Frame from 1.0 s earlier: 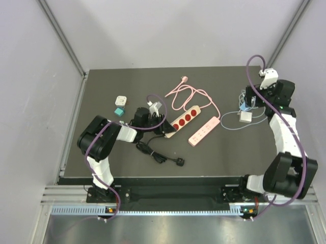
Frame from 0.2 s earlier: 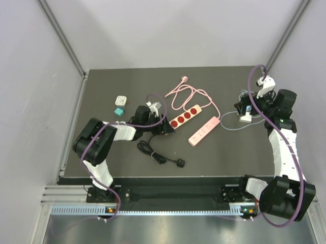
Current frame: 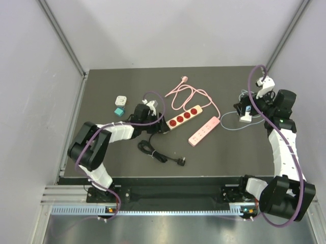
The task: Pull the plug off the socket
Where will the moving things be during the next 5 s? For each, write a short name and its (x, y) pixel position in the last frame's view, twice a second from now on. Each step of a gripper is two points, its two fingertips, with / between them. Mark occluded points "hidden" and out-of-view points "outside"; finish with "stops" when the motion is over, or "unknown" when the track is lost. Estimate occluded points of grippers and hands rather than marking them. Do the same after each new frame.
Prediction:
beige power strip with red sockets: (182, 119) (181, 119) (181, 119) (182, 119) (184, 122) (187, 126) stops
robot's left gripper: (160, 130)/(169, 130) (152, 131)/(163, 132) (165, 121)/(175, 126) (167, 121)/(176, 127) (171, 124)/(178, 130) (174, 129)/(179, 136) (172, 126)/(179, 133) (160, 112)/(172, 119) (132, 113)/(149, 116) (122, 118)/(140, 122) (119, 119)/(137, 123)
robot's right gripper: (235, 105)/(252, 99) (233, 106)/(249, 100) (232, 108)/(247, 101) (231, 108)/(247, 102) (231, 108)/(247, 102) (231, 109)/(246, 102) (232, 109)/(247, 102) (233, 110)/(250, 102) (245, 108)/(266, 104) (247, 112)/(268, 110) (254, 109)/(276, 111)

